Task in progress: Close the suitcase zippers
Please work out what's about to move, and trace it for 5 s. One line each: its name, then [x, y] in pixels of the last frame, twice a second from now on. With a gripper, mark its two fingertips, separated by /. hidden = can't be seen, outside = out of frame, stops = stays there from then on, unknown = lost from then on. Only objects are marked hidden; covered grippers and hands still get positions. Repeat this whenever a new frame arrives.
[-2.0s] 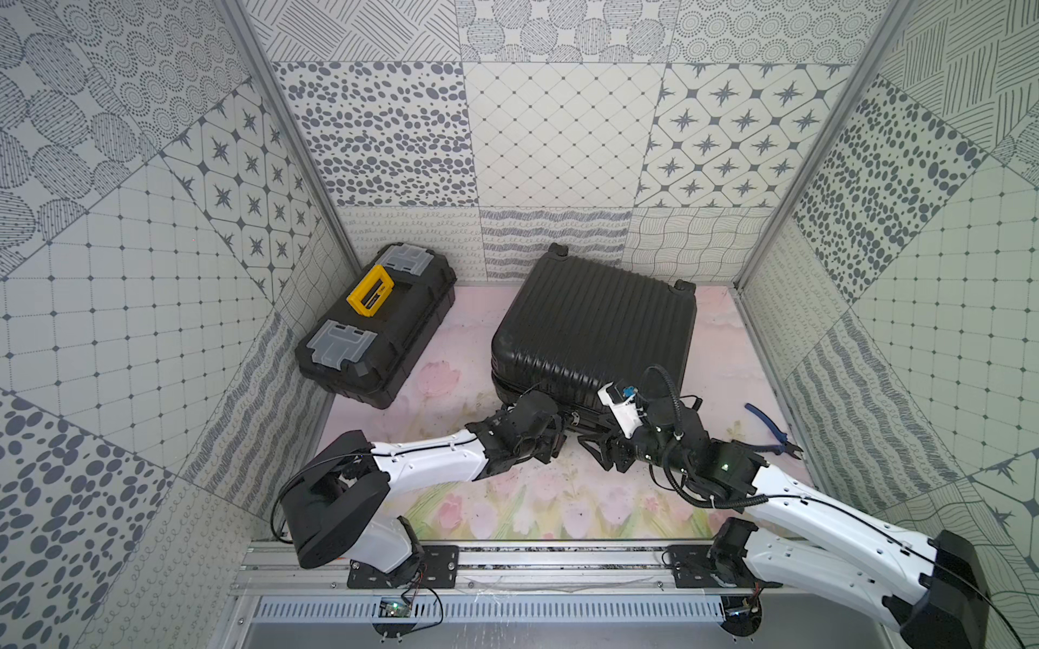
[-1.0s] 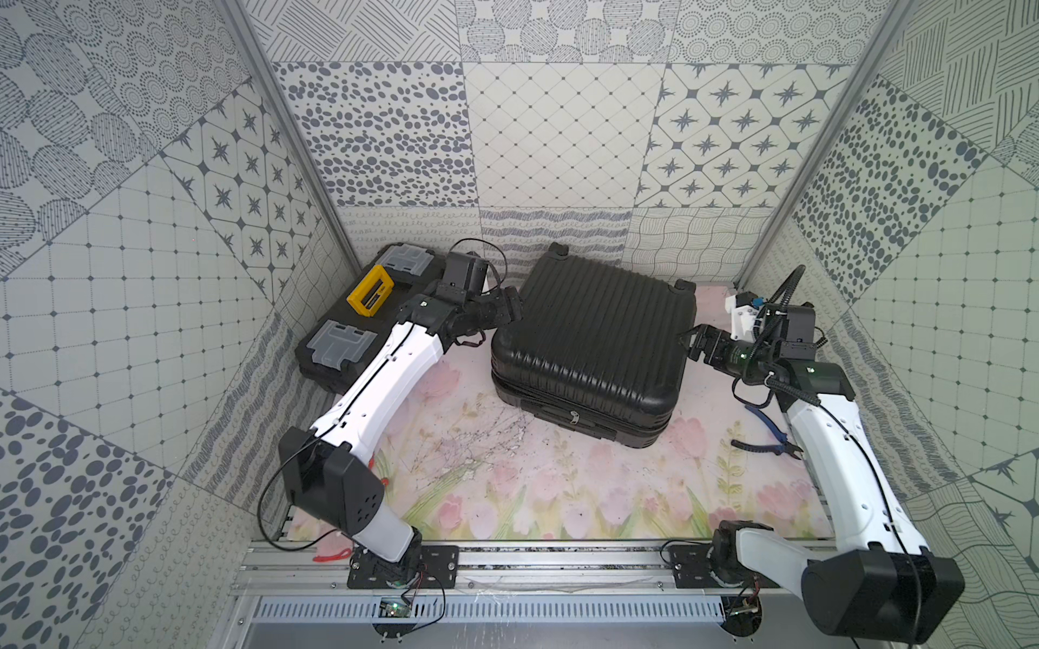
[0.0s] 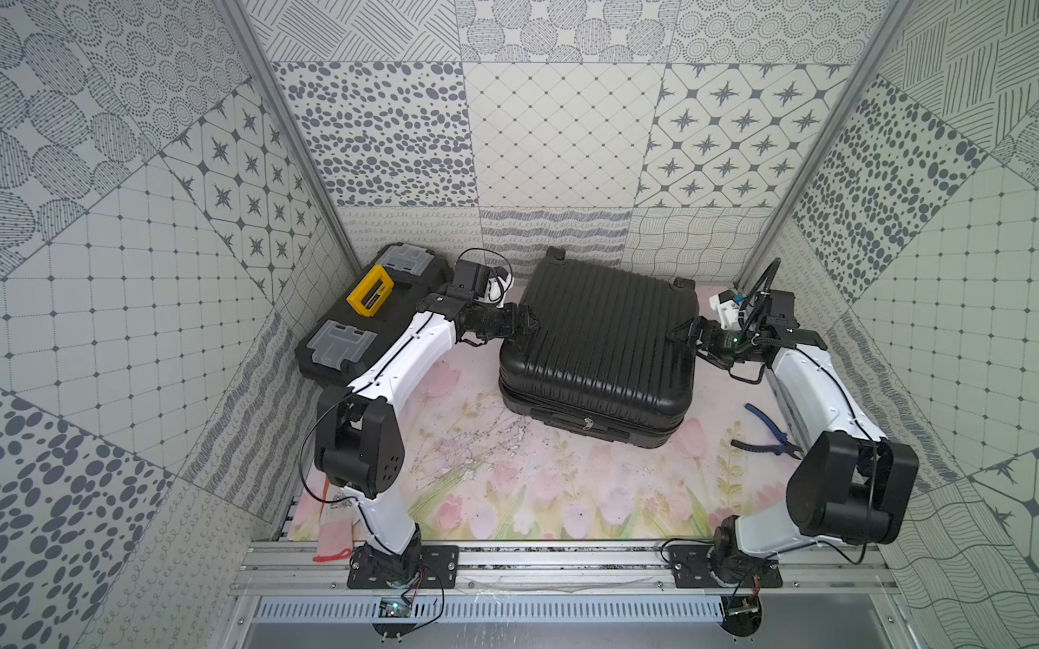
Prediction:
robot's left gripper: [513, 332]/[541, 328] [528, 387]/[559, 384] [514, 389]/[548, 380] [473, 322]/[504, 305] [478, 297]/[502, 279] [490, 299]/[505, 288] [488, 313]/[500, 303] [482, 360]/[493, 347] [493, 395]/[509, 366] [457, 378]/[502, 374] [470, 368]/[483, 401]
robot's right gripper: [667, 334]/[689, 349] [658, 312]/[679, 317] [648, 287]/[675, 291] [644, 321]/[675, 325] [639, 385]/[672, 395] [648, 409]/[683, 421] [635, 388]/[663, 402] [659, 364]/[683, 383] [664, 339]/[688, 352] [671, 343]/[698, 348] [671, 349]/[698, 347]

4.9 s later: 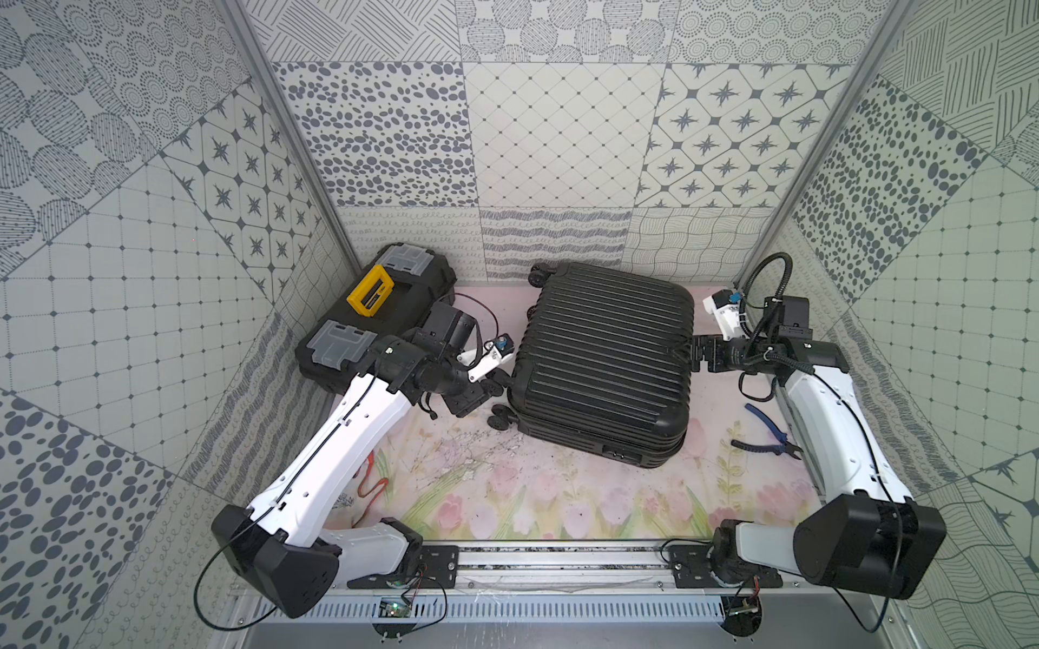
black hard-shell suitcase: [602, 362] [602, 362] [602, 362] [593, 362] [576, 363] [570, 363] [570, 363] [570, 363] [565, 359] stops
robot's left gripper: [466, 371]/[482, 399] [494, 357]/[492, 394] [503, 372]/[498, 390] [486, 378]/[483, 396] [471, 384]/[469, 403] [472, 385]/[470, 404] [472, 384]/[470, 403] [471, 384]/[469, 402] [466, 378]/[465, 397] stops
robot's right gripper: [670, 350]/[697, 348] [673, 350]/[700, 348] [674, 353]/[700, 351] [702, 358]/[727, 360] [667, 383]/[682, 370] [654, 377]/[660, 362] [652, 369]/[656, 354] [651, 372]/[653, 359] [648, 370]/[649, 360] [644, 366]/[642, 359] [644, 367]/[645, 367]

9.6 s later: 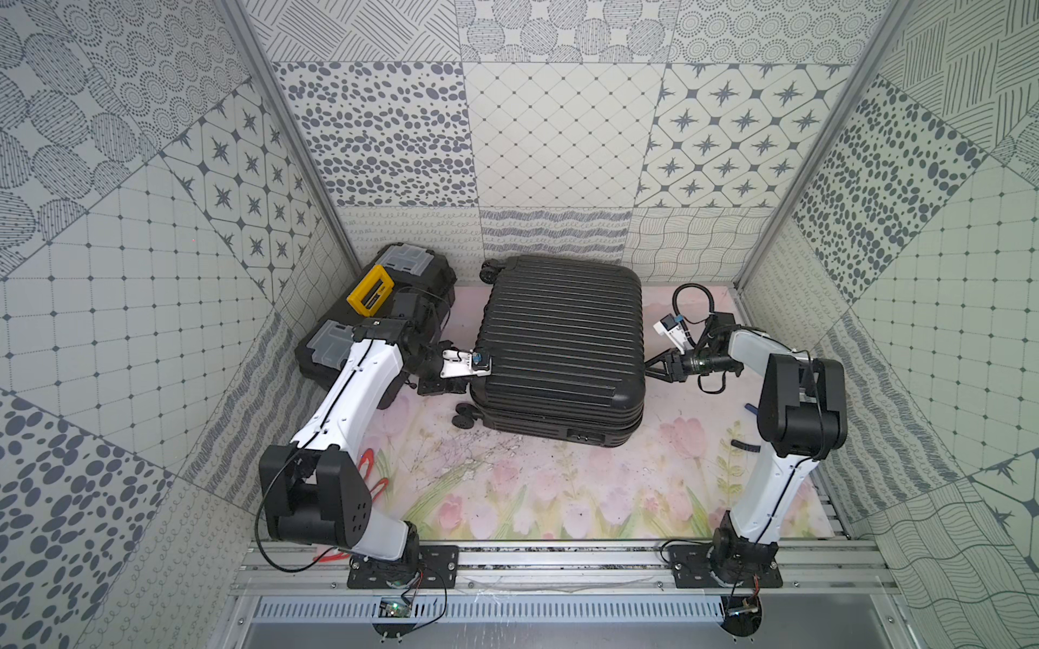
black hard-shell suitcase: [558, 350] [552, 348] [545, 346] [538, 343] [533, 338] [532, 337] [532, 337] [532, 336] stops
robot's left gripper: [464, 372]/[463, 390] [457, 370]/[456, 388] [448, 368]/[447, 387] [445, 368]/[445, 386] [442, 367]/[442, 386] [442, 367]/[442, 386] [442, 368]/[442, 386] [441, 367]/[441, 386] [440, 365]/[441, 383] [439, 359]/[440, 377] [440, 355]/[440, 373]
robot's right gripper: [640, 371]/[643, 367] [631, 372]/[637, 367] [623, 370]/[632, 363] [616, 354]/[625, 349] [610, 347]/[618, 344] [612, 343]/[619, 342] [616, 330]/[622, 329] [618, 324]/[622, 323] [609, 320]/[610, 322] stops

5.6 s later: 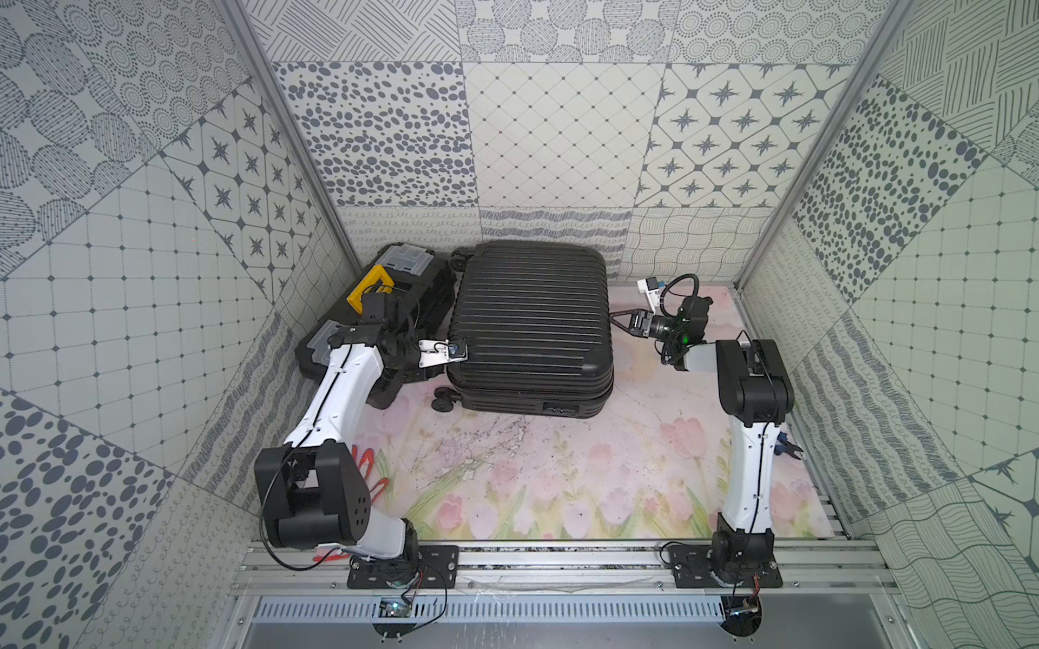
black hard-shell suitcase: [529, 329] [529, 329] [529, 329] [529, 328] [529, 328] [532, 333] [536, 341] [543, 343] [563, 346] [556, 339] [548, 334]
robot's left gripper: [440, 354]/[441, 371] [440, 353]/[440, 371] [437, 349]/[438, 367] [437, 342]/[437, 360] [436, 343]/[437, 361] [435, 345]/[437, 363] [437, 351]/[440, 369] [444, 355]/[448, 373] [472, 381]/[479, 398] [494, 395]/[507, 410] [489, 384]/[519, 416]
robot's right gripper: [608, 317]/[607, 317] [608, 323]/[607, 323] [608, 326]/[608, 327] [609, 328]/[609, 328] [608, 327]/[608, 327] [614, 338]/[614, 338] [617, 383]/[618, 383] [603, 434]/[604, 434] [547, 436]/[547, 436] [500, 433]/[500, 433] [529, 433]/[555, 404]

